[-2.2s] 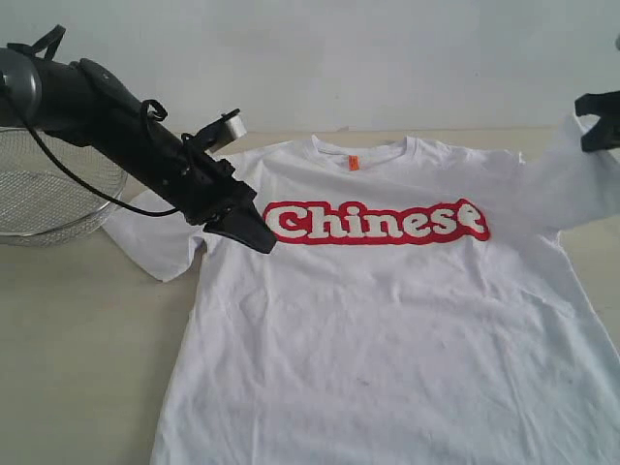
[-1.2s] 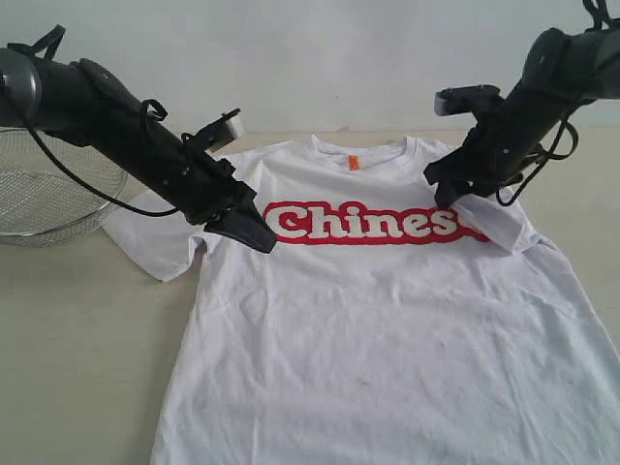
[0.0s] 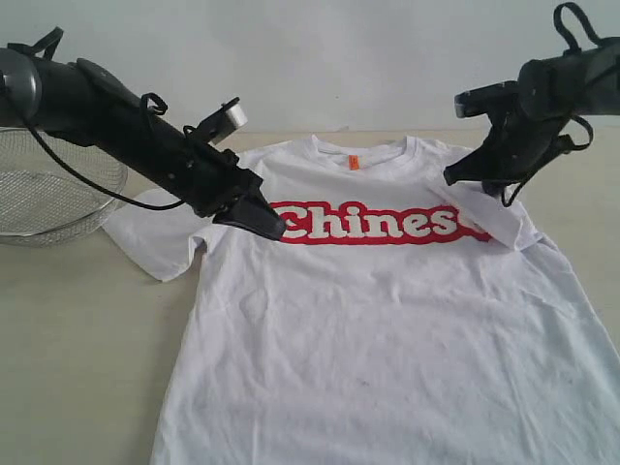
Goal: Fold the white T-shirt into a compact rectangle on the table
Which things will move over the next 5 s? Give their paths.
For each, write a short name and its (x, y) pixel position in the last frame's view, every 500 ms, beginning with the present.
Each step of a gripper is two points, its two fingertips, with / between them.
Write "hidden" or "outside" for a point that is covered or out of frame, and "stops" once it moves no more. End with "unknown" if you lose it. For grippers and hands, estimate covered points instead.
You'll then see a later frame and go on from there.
wire mesh basket: (33, 186) (33, 186) (33, 186) (33, 186) (33, 186) (33, 186) (36, 183) (59, 164) (69, 153) stops
robot's left gripper: (285, 236)/(287, 236) (285, 236)/(287, 236) (285, 233)/(287, 233) (259, 188)/(261, 188) (215, 190)/(218, 190) (173, 231)/(176, 231) (2, 248)/(6, 249) (73, 217)/(76, 217) (75, 217)/(78, 217) (122, 221)/(124, 220) (91, 212)/(94, 211)
robot's right gripper: (491, 189)/(491, 189) (513, 185)/(513, 185) (487, 213)/(487, 213) (440, 209)/(440, 209) (435, 208)/(435, 208) (435, 208)/(435, 208) (434, 206)/(434, 206) (433, 203)/(434, 203) (434, 206)/(435, 206) stops

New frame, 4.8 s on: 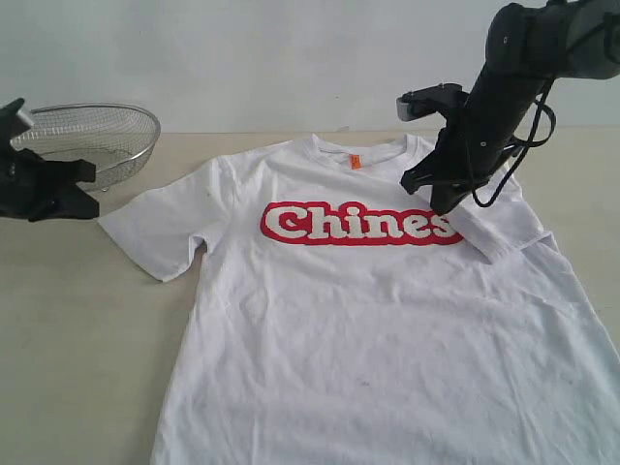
robot's left gripper: (99, 211)/(101, 210) (97, 240)/(125, 226) (100, 231)/(135, 209) (145, 226)/(149, 223) (162, 173)/(165, 172) (268, 182)/(271, 182) (306, 203)/(309, 204) (314, 187)/(351, 180) (293, 176)/(296, 176) (280, 205)/(283, 206) (270, 211)/(273, 212)
robot's right gripper: (436, 210)/(436, 210) (433, 210)/(433, 210) (429, 207)/(429, 207) (428, 207)/(428, 207) (428, 207)/(428, 207) (429, 209)/(429, 209) (429, 209)/(429, 209) (428, 208)/(428, 208) (333, 186)/(333, 186) (302, 208)/(302, 208) (343, 206)/(343, 206)

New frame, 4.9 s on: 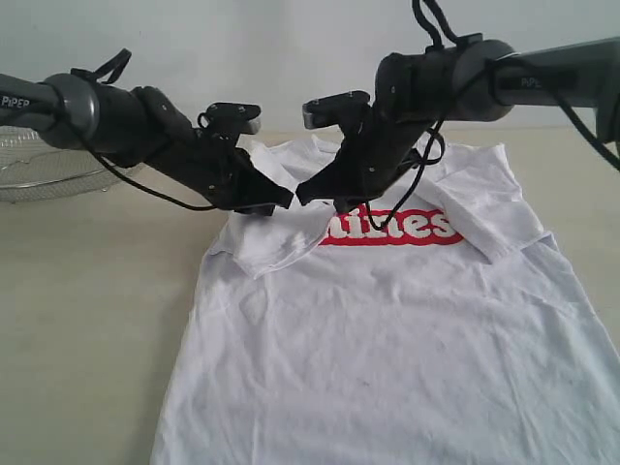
white T-shirt: (386, 322) (386, 322) (386, 322) (386, 322) (386, 322) (386, 322) (386, 322) (386, 322) (386, 322) (385, 317) (381, 302)
robot's left gripper: (273, 211)/(275, 211) (252, 188)/(255, 189) (170, 236)/(173, 235) (142, 388)/(146, 387) (184, 380)/(187, 378) (184, 389)/(187, 388) (186, 387)/(188, 386) (189, 383)/(192, 382) (190, 379)/(193, 378) (191, 376)/(193, 375) (191, 374)/(194, 373)
robot's right gripper: (338, 207)/(338, 207) (387, 191)/(387, 191) (540, 232)/(540, 232) outside outside outside outside outside outside outside (582, 360)/(583, 361)

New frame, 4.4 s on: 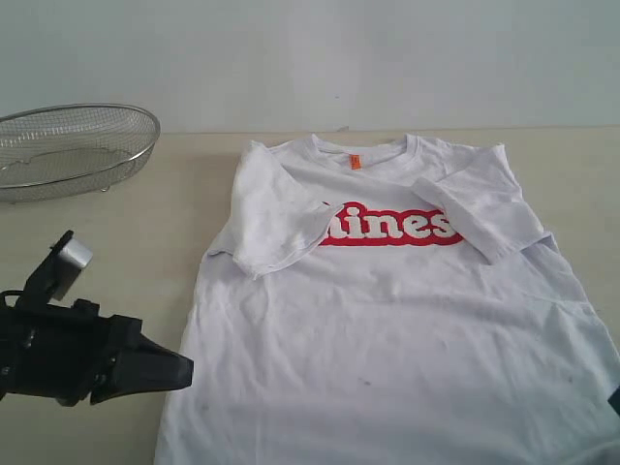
white T-shirt: (386, 321) (381, 305) (377, 289) (373, 273) (378, 255) (378, 252) (378, 252) (378, 252) (378, 252) (384, 253) (386, 252)
robot's left gripper: (191, 376)/(193, 375) (191, 374)/(194, 373) (187, 374)/(190, 373) (186, 374)/(189, 373) (189, 340)/(191, 339) (189, 340)/(191, 339) (189, 350)/(191, 349) (244, 386)/(276, 372) (259, 356)/(301, 327) (336, 382)/(379, 358) (352, 393)/(372, 380)
robot's right gripper: outside (585, 400)/(586, 400) (571, 237)/(572, 237) (512, 187)/(512, 188) (501, 157)/(501, 157) (486, 164)/(515, 176) (542, 175)/(545, 175) stops

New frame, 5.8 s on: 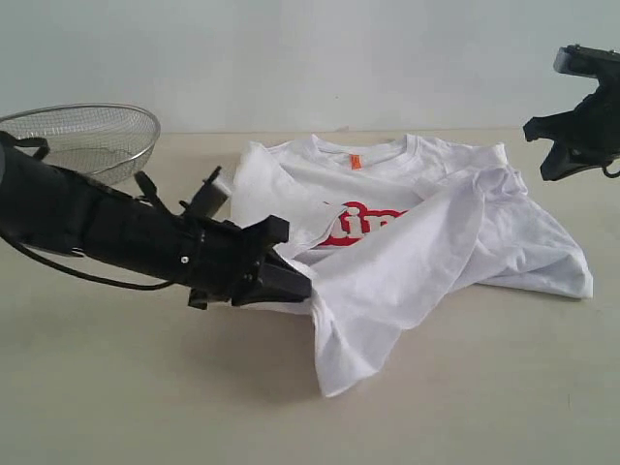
white T-shirt: (384, 234) (386, 223) (389, 213) (389, 209) (389, 207) (389, 207) (389, 208) (389, 210) (384, 208) (381, 207) (379, 207)
robot's left gripper: (311, 295)/(314, 294) (270, 186)/(273, 185) (251, 152)/(254, 151) (261, 126)/(264, 126) (251, 143)/(275, 136) (246, 69)/(250, 68) (242, 209)/(245, 209) (235, 248)/(238, 248) (223, 249)/(226, 248) (222, 250)/(225, 250) (220, 243)/(222, 243)
robot's right gripper: (544, 175)/(545, 175) (539, 172)/(540, 172) (535, 169)/(536, 169) (532, 169)/(533, 169) (532, 169)/(533, 169) (540, 164)/(540, 164) (507, 216)/(507, 216) (508, 235)/(508, 235) (549, 246)/(549, 246) (590, 193)/(590, 193) (507, 210)/(507, 210)

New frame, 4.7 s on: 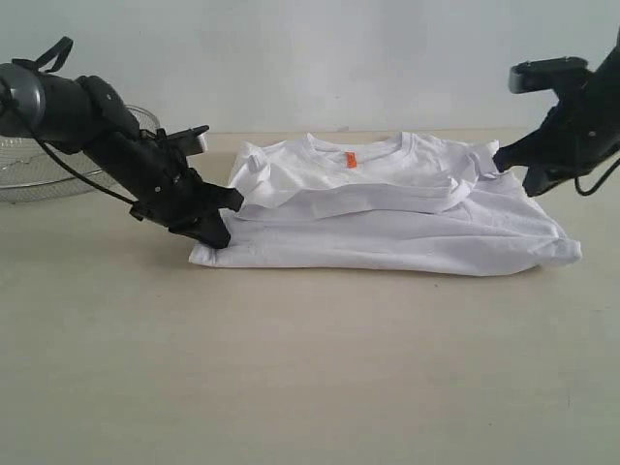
white T-shirt: (381, 207) (378, 207) (378, 209) (380, 229) (374, 299) (374, 320) (374, 320) (374, 317) stops
robot's left gripper: (223, 248)/(225, 248) (226, 239)/(228, 239) (236, 227)/(239, 228) (243, 271)/(245, 271) (215, 360)/(218, 360) (208, 389)/(210, 389) (208, 388)/(211, 388) (208, 387)/(211, 387) (208, 388)/(211, 388) (218, 370)/(221, 370) (235, 317)/(237, 317)
robot's right gripper: (533, 190)/(533, 190) (505, 224)/(505, 224) (503, 237)/(503, 237) (507, 263)/(507, 263) (535, 336)/(535, 336) (471, 319)/(471, 319) (375, 311)/(376, 310) (356, 223)/(357, 223) (341, 176)/(341, 176) (470, 164)/(470, 164) (501, 208)/(517, 205)

